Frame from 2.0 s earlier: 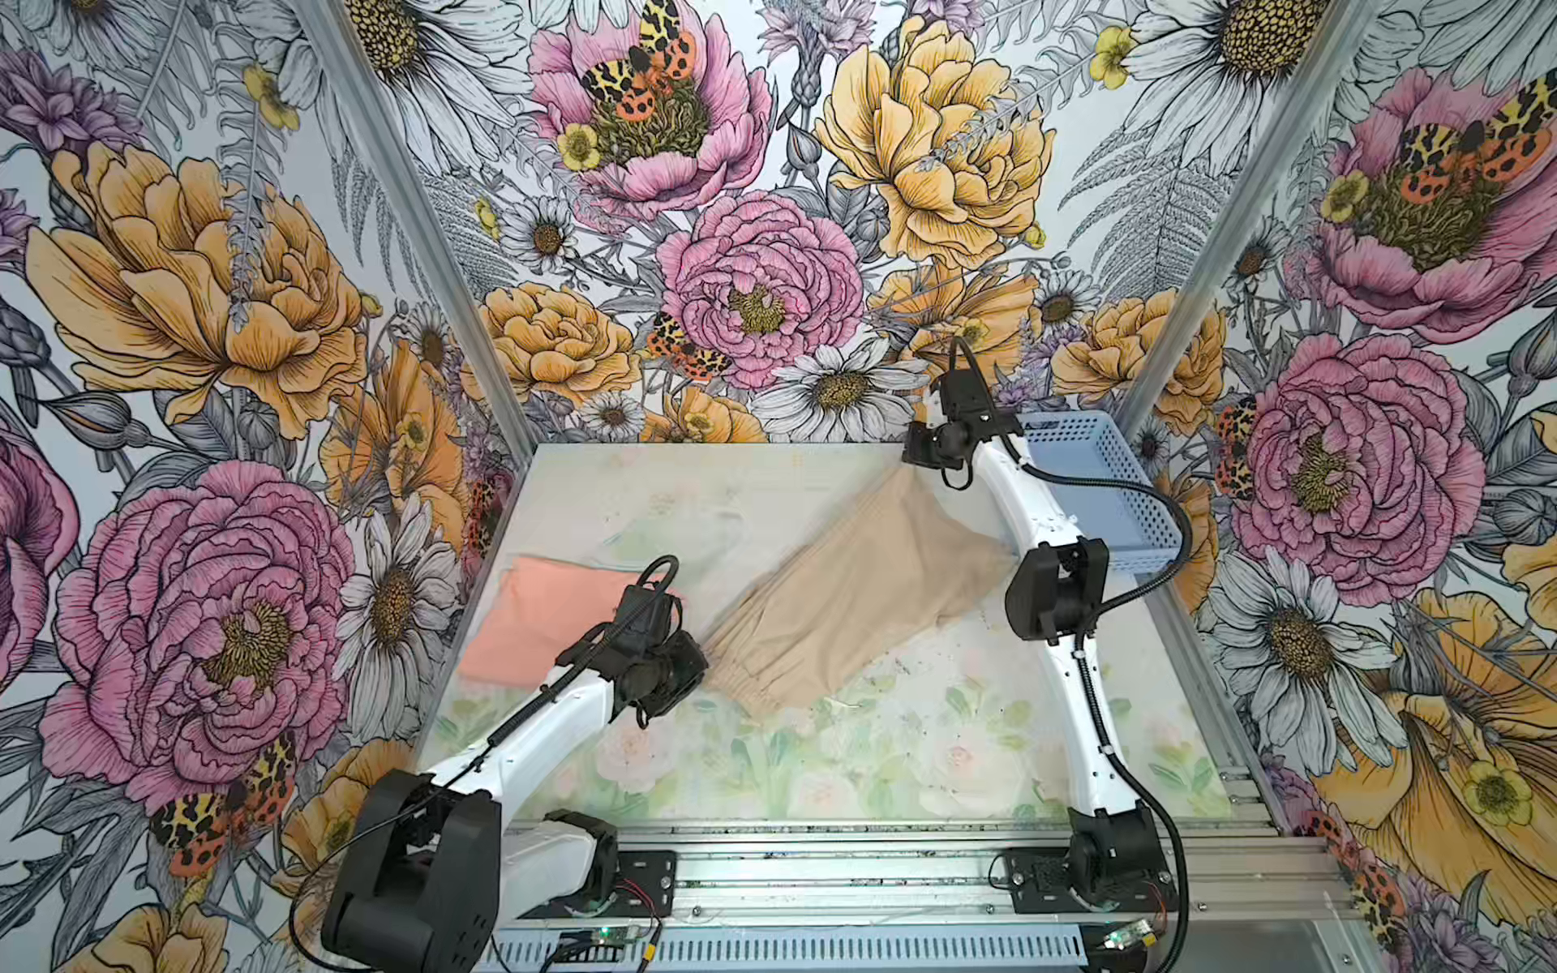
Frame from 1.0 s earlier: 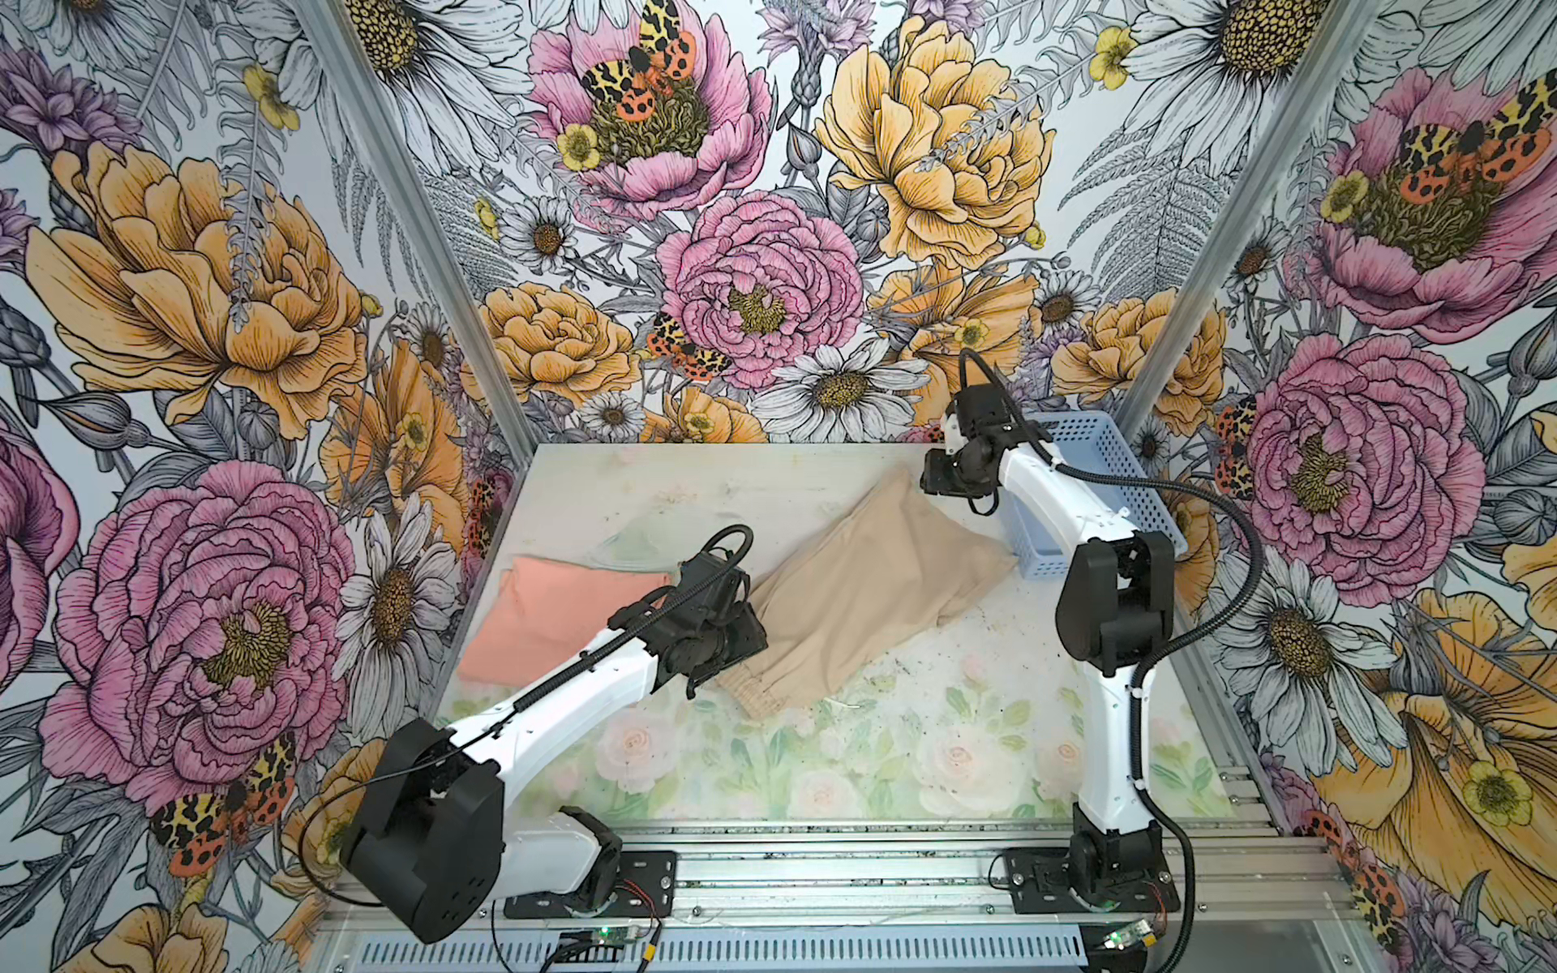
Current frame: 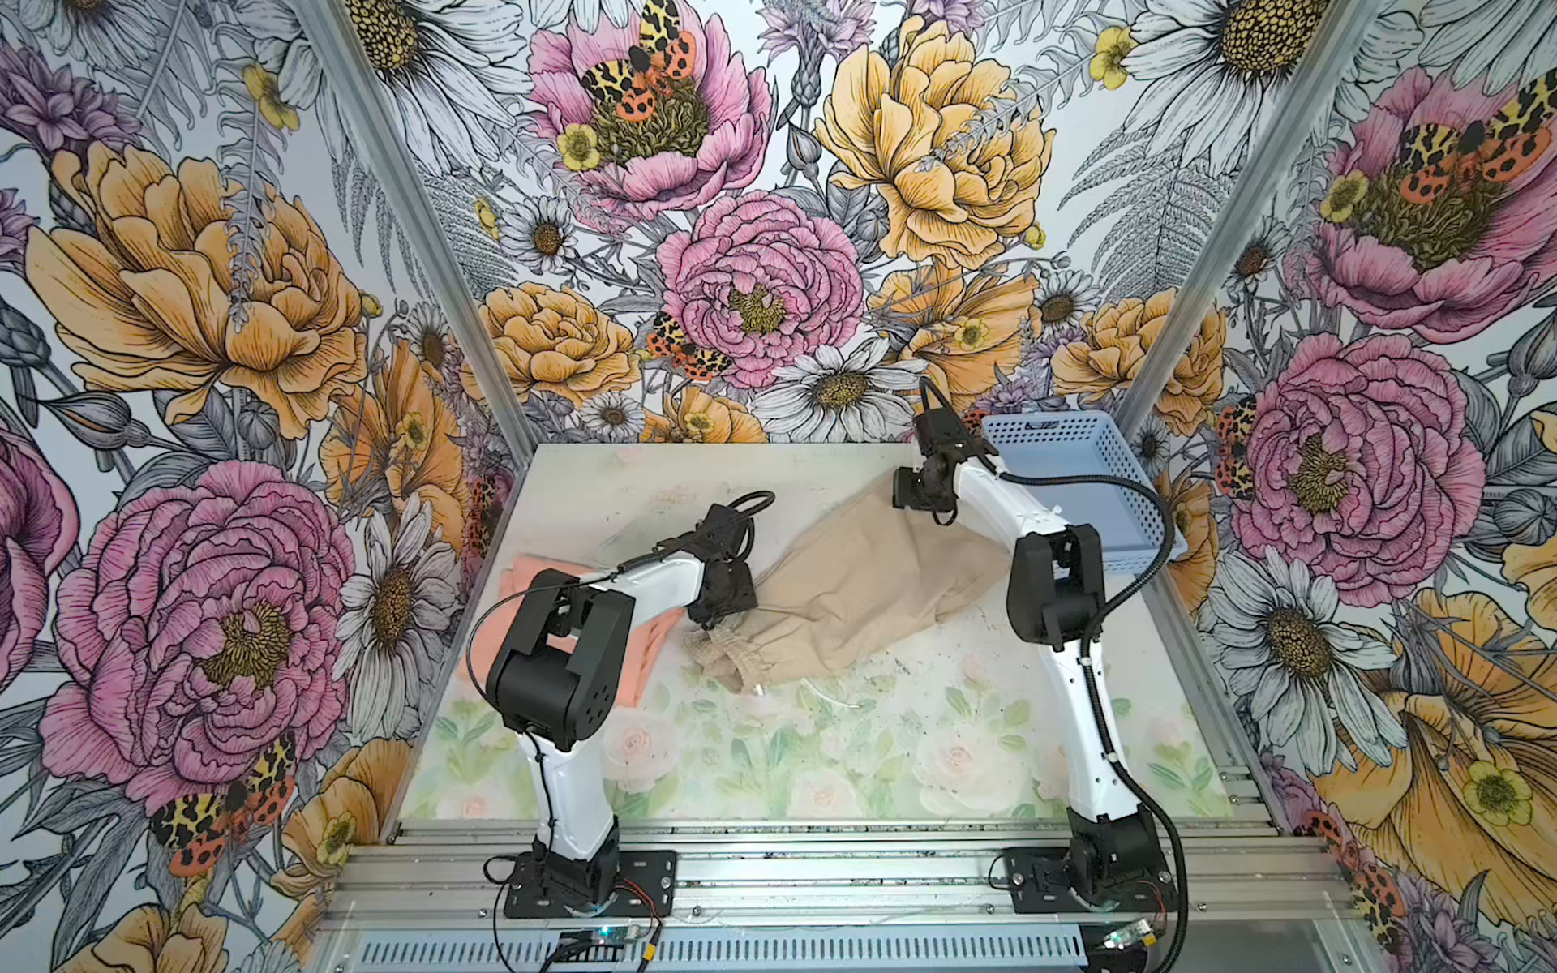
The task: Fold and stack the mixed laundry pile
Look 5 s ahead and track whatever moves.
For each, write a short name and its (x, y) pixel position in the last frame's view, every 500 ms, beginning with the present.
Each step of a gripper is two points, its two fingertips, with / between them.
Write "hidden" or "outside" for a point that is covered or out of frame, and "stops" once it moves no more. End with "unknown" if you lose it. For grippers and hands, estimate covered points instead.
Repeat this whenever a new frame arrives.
left gripper: (705, 628)/(749, 608) (710, 618)/(754, 601) (704, 610)/(752, 593) (717, 629)/(764, 614) (735, 654)/(778, 642) (725, 642)/(766, 632) (723, 630)/(762, 620) (725, 624)/(763, 614) (727, 614)/(770, 605) (725, 595)/(773, 587) (723, 603)/(751, 590)
right gripper: (895, 504)/(917, 508) (942, 533)/(963, 540) (956, 573)/(990, 587) (955, 559)/(992, 573) (951, 530)/(988, 545) (946, 564)/(988, 577) (942, 535)/(978, 545) (944, 536)/(980, 546) (974, 538)/(1008, 548) (977, 530)/(1011, 539) (974, 526)/(1008, 535)

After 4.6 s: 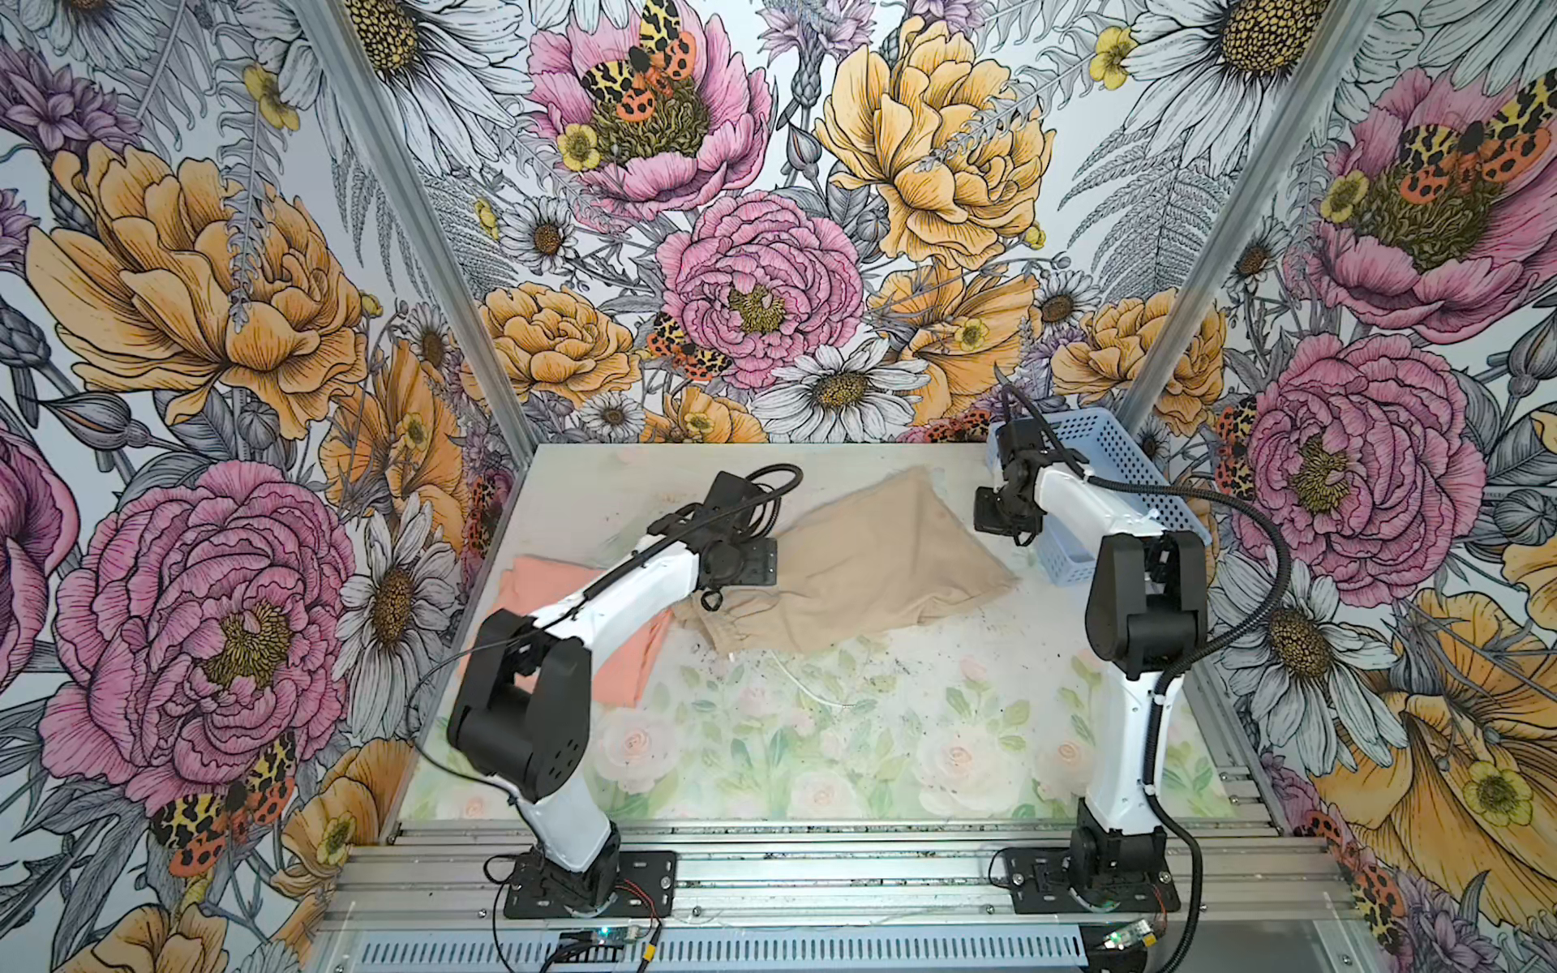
tan drawstring shorts: (852, 572) (856, 570) (861, 568) (868, 564) (868, 562) (866, 562) (827, 577) (798, 591) (805, 592) (814, 593) (820, 596)
left gripper: (725, 591)/(774, 584) (722, 606)/(745, 592) (722, 617)/(725, 599) (727, 613)/(733, 599) (724, 603)/(734, 594) (720, 601)/(732, 594) (688, 589)/(700, 585) (684, 562)/(696, 559) (705, 547)/(717, 545) (758, 540)/(770, 537) (814, 545)/(826, 540)
right gripper: (978, 528)/(1012, 538) (973, 525)/(1007, 535) (968, 523)/(1002, 533) (966, 527)/(1003, 537) (968, 535)/(1004, 544) (966, 545)/(1002, 552) (870, 568)/(894, 573) (740, 611)/(754, 611) (812, 595)/(828, 600) (856, 592)/(874, 598) (859, 601)/(878, 606)

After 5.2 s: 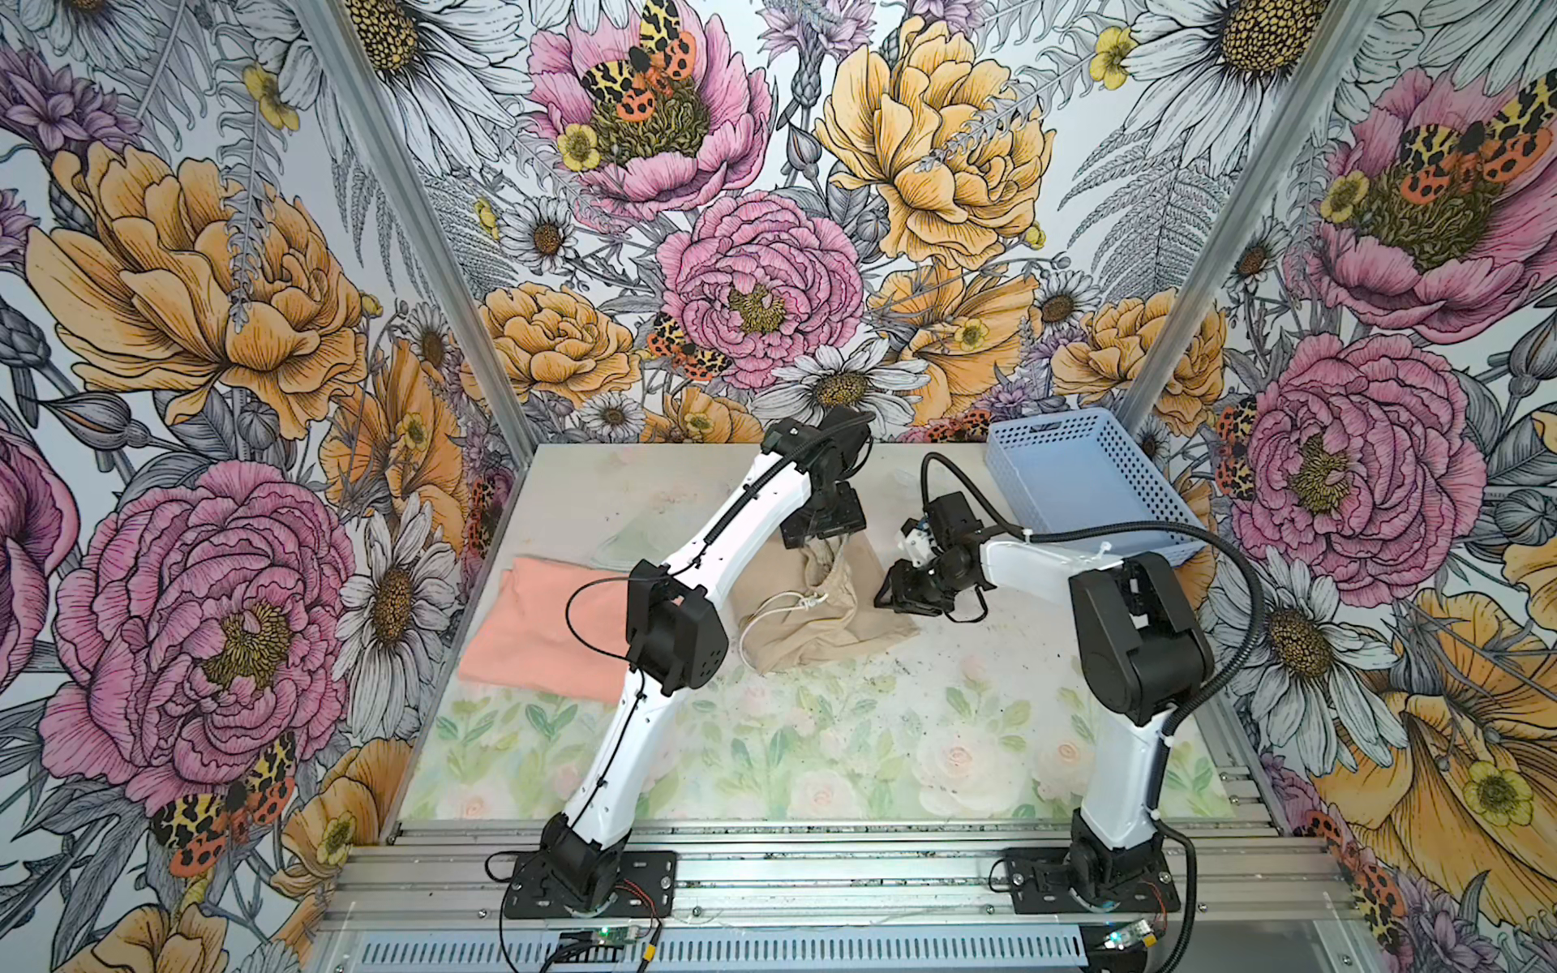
tan drawstring shorts: (822, 596) (820, 592) (820, 591) (822, 589) (840, 587) (847, 585) (851, 585) (854, 584) (860, 578) stops
left gripper: (822, 542)/(834, 540) (739, 561)/(812, 534) (715, 586)/(798, 554) (703, 591)/(784, 561) (707, 593)/(785, 566) (711, 590)/(789, 565) (715, 585)/(792, 563) (718, 580)/(794, 562) (724, 577)/(799, 563) (732, 577)/(808, 567) (740, 557)/(815, 547)
right gripper: (873, 603)/(893, 611) (869, 567)/(887, 576) (853, 556)/(872, 565) (870, 551)/(888, 560) (903, 558)/(920, 567) (908, 553)/(927, 564) (907, 546)/(927, 557) (904, 538)/(926, 550) (906, 527)/(928, 536) (907, 518)/(929, 528) (922, 513)/(944, 523)

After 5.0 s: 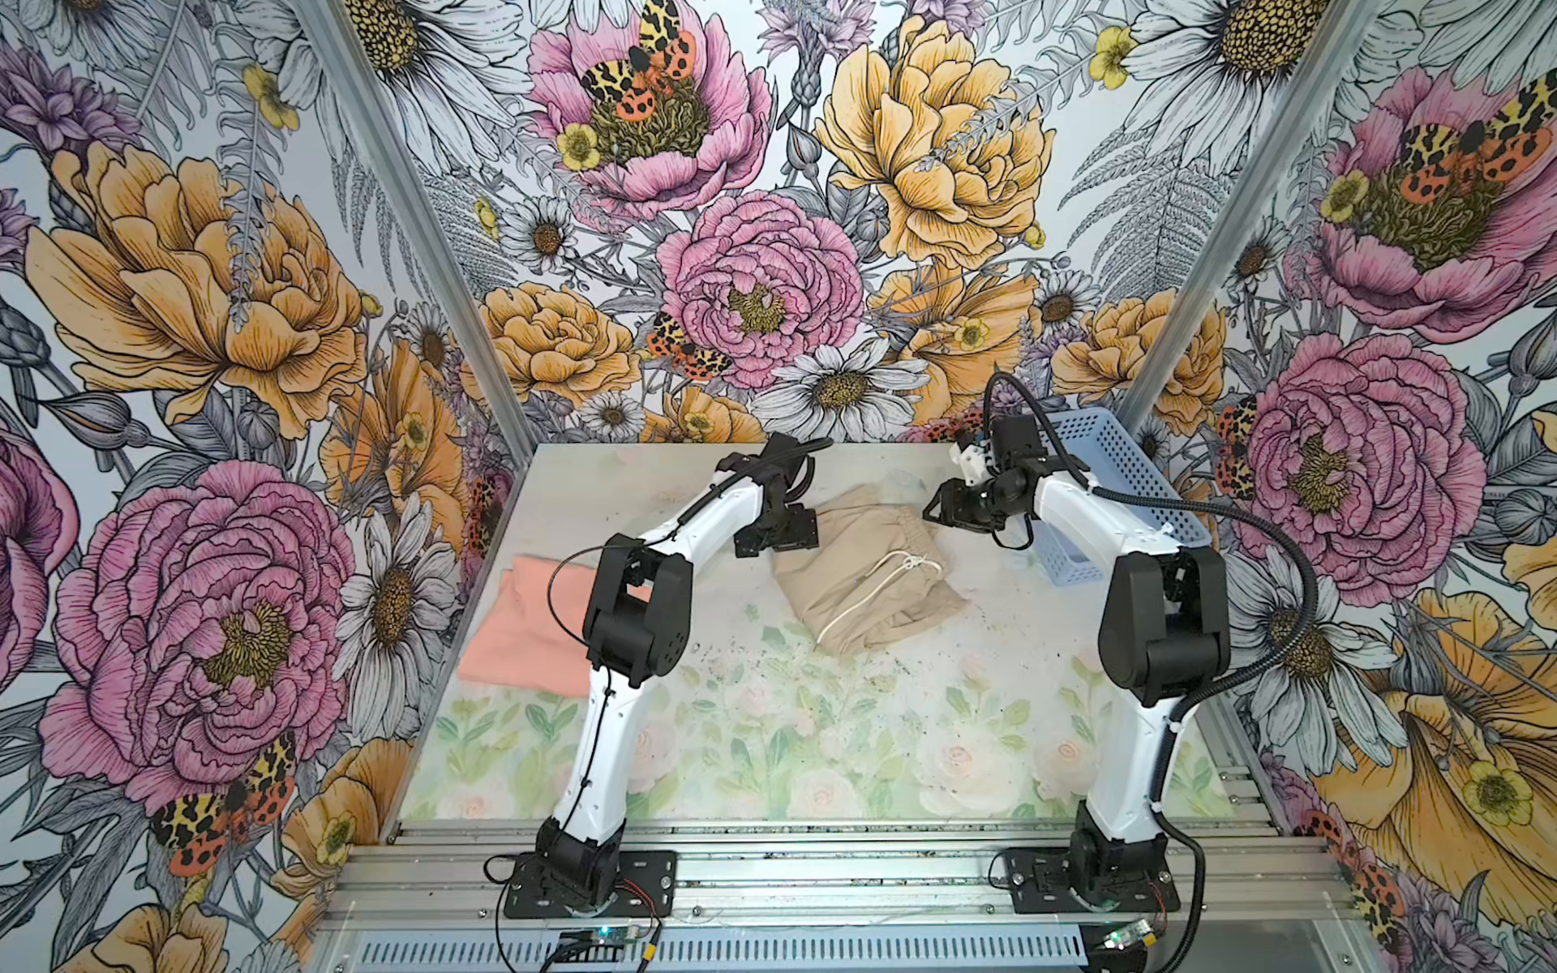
tan drawstring shorts: (866, 572) (866, 572) (869, 566) (867, 568) (848, 596) (847, 601) (842, 601) (836, 601) stops
left gripper: (740, 557)/(815, 547) (747, 557)/(820, 552) (747, 560)/(816, 555) (744, 576)/(811, 571) (736, 640)/(809, 634) (744, 648)/(817, 642) (747, 657)/(811, 651) (744, 667)/(802, 658) (739, 673)/(796, 662) (733, 680)/(790, 666) (722, 655)/(792, 634)
right gripper: (922, 513)/(944, 523) (927, 550)/(949, 557) (934, 534)/(956, 542) (929, 543)/(951, 553) (895, 637)/(915, 645) (913, 637)/(931, 647) (925, 642)/(941, 653) (919, 650)/(937, 660) (918, 649)/(935, 660) (927, 643)/(940, 657) (916, 596)/(931, 612)

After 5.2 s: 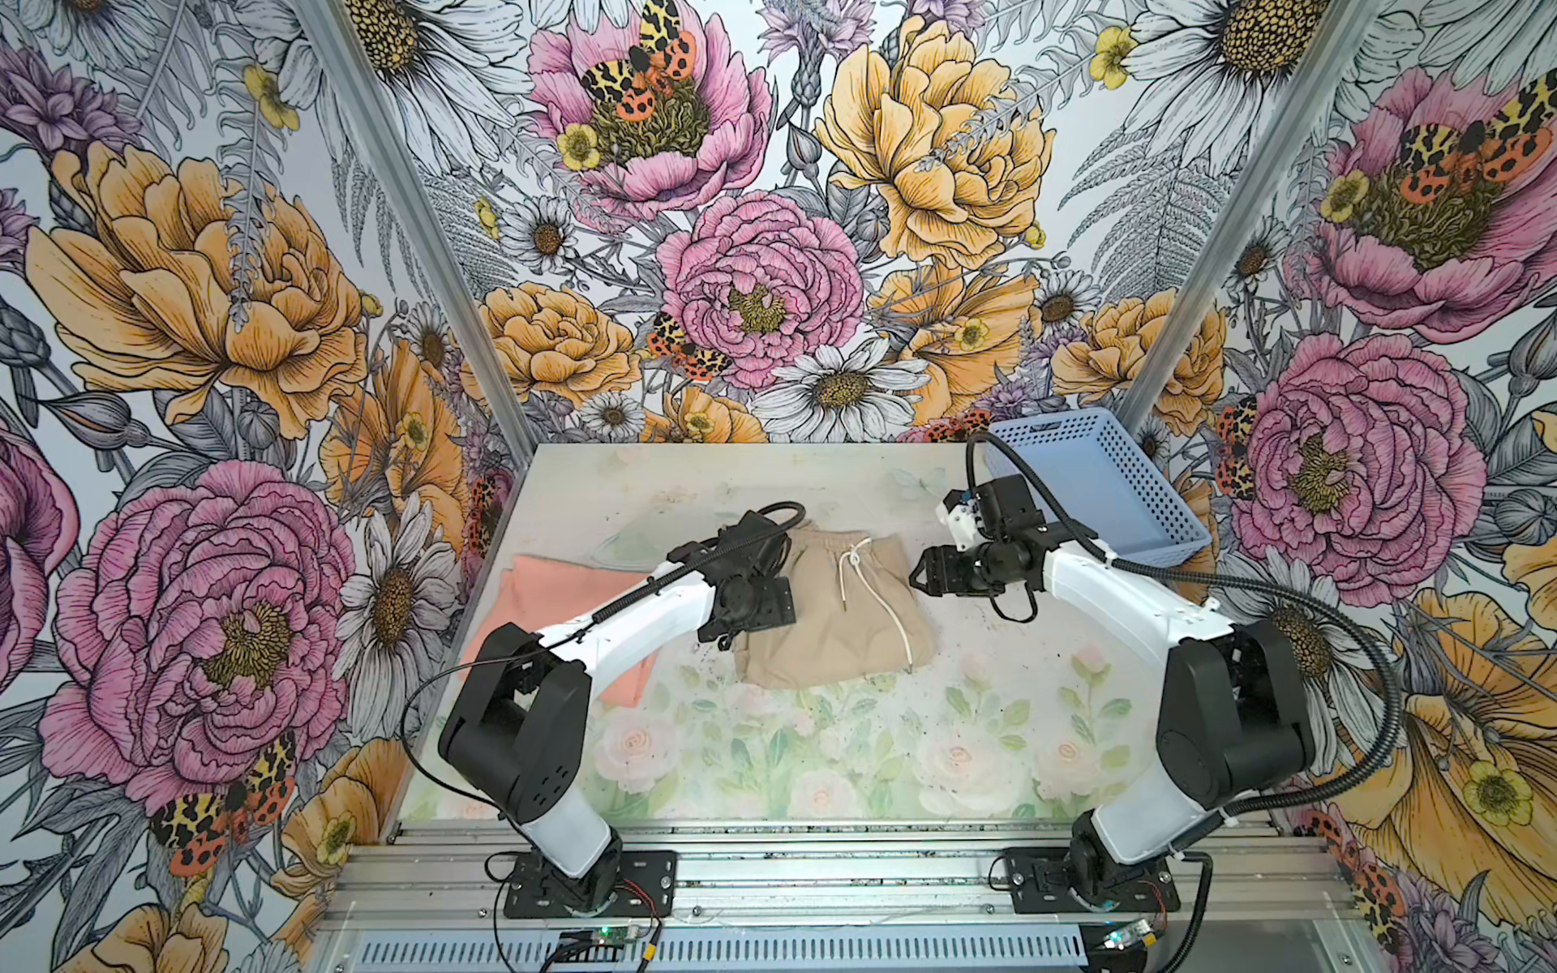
tan drawstring shorts: (830, 611) (830, 611) (830, 611) (832, 609) (818, 610) (739, 612) (638, 614) (578, 617) (571, 625) stops
left gripper: (718, 645)/(793, 620) (709, 626)/(788, 607) (718, 625)/(786, 606) (723, 629)/(778, 606) (730, 618)/(758, 602) (665, 604)/(683, 593) (573, 592)/(589, 582) (518, 586)/(536, 575) (520, 598)/(541, 588) (531, 573)/(571, 556) (586, 597)/(651, 586)
right gripper: (910, 577)/(927, 594) (882, 586)/(902, 591) (873, 586)/(893, 591) (879, 590)/(899, 595) (868, 584)/(884, 589) (793, 586)/(807, 592) (697, 593)/(710, 600) (631, 599)/(643, 606) (645, 611)/(661, 620) (735, 565)/(758, 583) (874, 568)/(895, 591)

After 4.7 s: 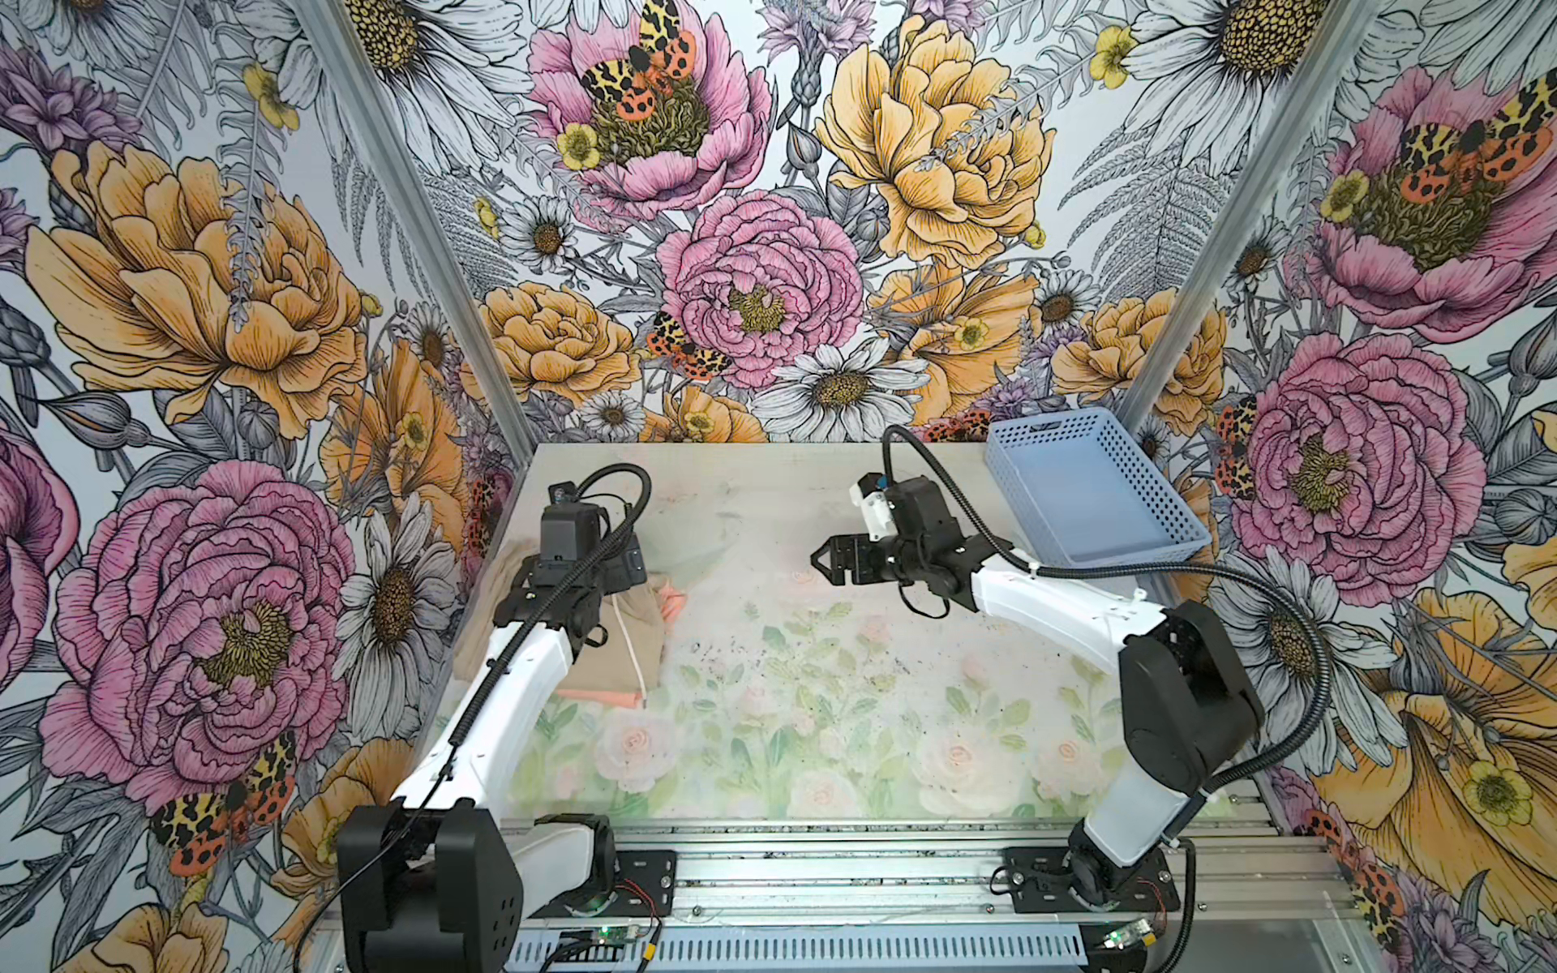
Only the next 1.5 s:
right gripper: (810, 559)/(832, 581) (930, 575)/(951, 600) (1003, 584)/(1022, 611) (1005, 584)/(1024, 613)

